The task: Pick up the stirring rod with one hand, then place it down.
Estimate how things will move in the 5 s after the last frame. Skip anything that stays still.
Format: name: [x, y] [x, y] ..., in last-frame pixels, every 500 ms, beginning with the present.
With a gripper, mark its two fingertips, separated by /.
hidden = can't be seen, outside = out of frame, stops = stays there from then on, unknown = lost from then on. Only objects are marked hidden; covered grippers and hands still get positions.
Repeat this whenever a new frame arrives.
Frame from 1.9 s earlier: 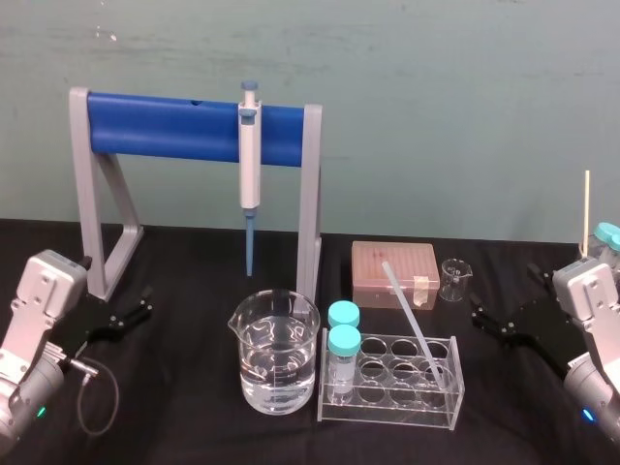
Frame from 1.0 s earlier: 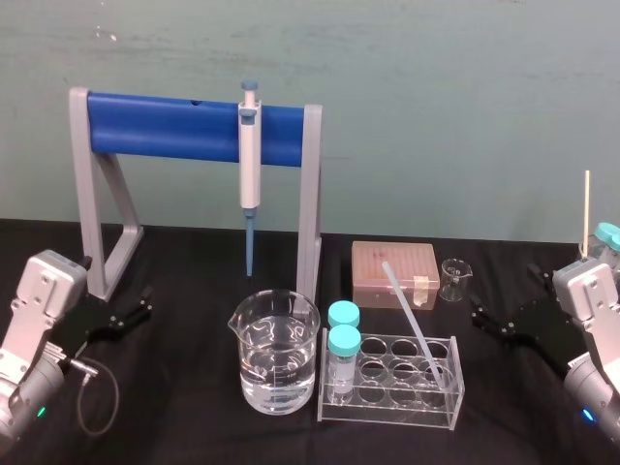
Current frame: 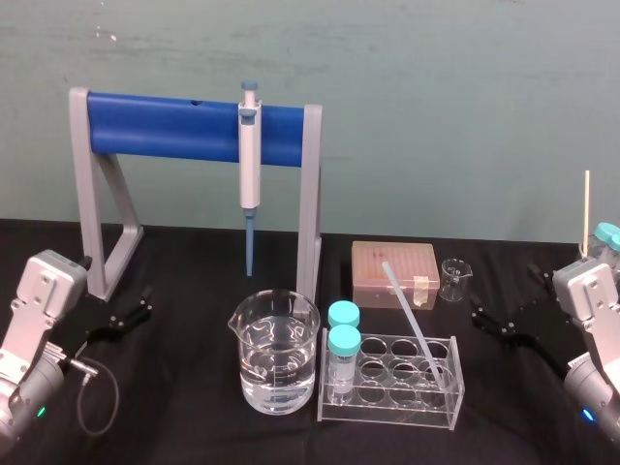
robot's right gripper: [473, 294]/[526, 267] [473, 293]/[526, 266] [472, 266]/[530, 237] [424, 274]/[480, 231] [385, 288]/[434, 239] [371, 294]/[415, 251] [366, 301]/[408, 260] [368, 303]/[410, 262] [368, 304]/[410, 263] [373, 297]/[404, 266] [384, 288]/[396, 277]

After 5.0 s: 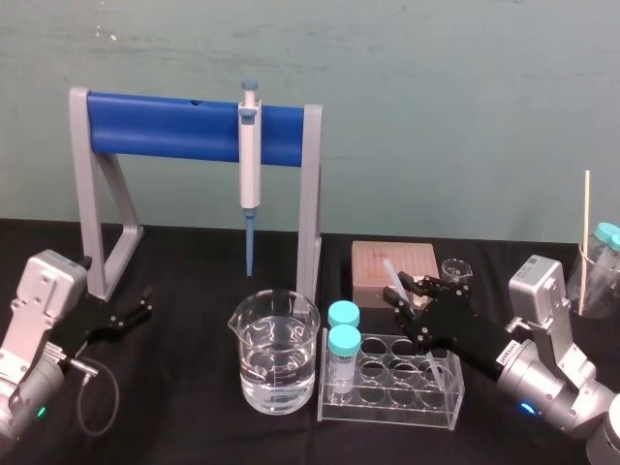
translucent white stirring rod: [415, 325] [417, 323] [418, 319] [433, 297] [450, 269] [468, 241] [476, 241] stops
robot's right gripper: [384, 288]/[396, 277] [390, 286]/[394, 282] [391, 284]/[395, 280] [408, 252]/[412, 248] [428, 215]/[432, 211] [456, 198]/[462, 195] [465, 198]/[471, 195] stops

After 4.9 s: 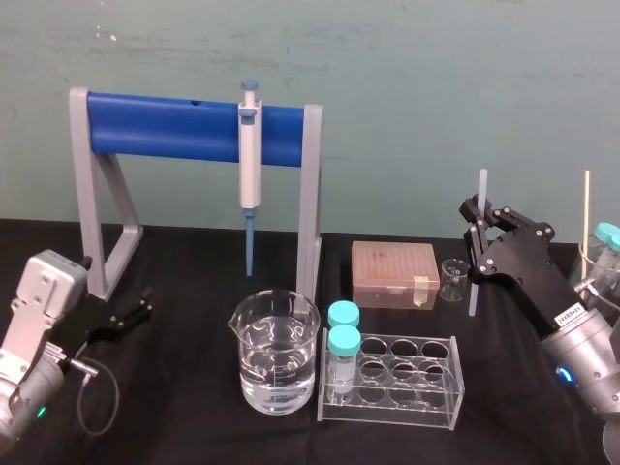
translucent white stirring rod: [478, 243] [478, 243] [478, 243] [478, 243] [477, 244] [460, 255] [442, 271] [430, 286] [425, 302] [420, 318] [420, 318]
robot's right gripper: [466, 199]/[472, 196] [467, 199]/[472, 196] [467, 199]/[472, 196] [467, 199]/[472, 196] [465, 200]/[470, 197] [446, 212]/[452, 208] [424, 229]/[429, 225] [411, 247]/[416, 244] [398, 266]/[403, 262] [397, 279]/[401, 276] [397, 279]/[401, 275]

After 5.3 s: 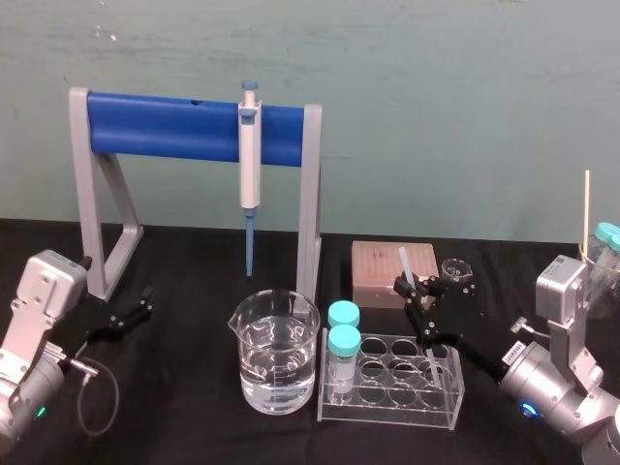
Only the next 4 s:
robot's right gripper: [397, 278]/[401, 275] [384, 283]/[406, 265] [375, 292]/[415, 258] [373, 289]/[415, 251] [396, 249]/[446, 211] [438, 224]/[495, 198] [456, 253]/[511, 233] [449, 276]/[501, 256] [449, 276]/[501, 256]

